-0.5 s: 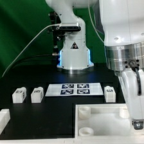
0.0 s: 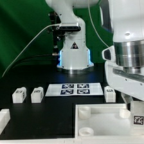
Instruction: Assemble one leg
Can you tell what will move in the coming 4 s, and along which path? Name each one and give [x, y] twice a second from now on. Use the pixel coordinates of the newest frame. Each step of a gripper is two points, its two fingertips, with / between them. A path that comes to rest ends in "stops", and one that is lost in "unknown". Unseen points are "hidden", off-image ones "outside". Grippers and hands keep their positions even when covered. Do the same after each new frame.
gripper: [133, 112]/outside [127, 115]/outside [128, 118]/outside [131, 117]/outside [129, 115]/[137, 120] [133, 112]/[133, 119] [133, 112]/[132, 119] [139, 104]/[137, 119] [143, 99]/[142, 112]

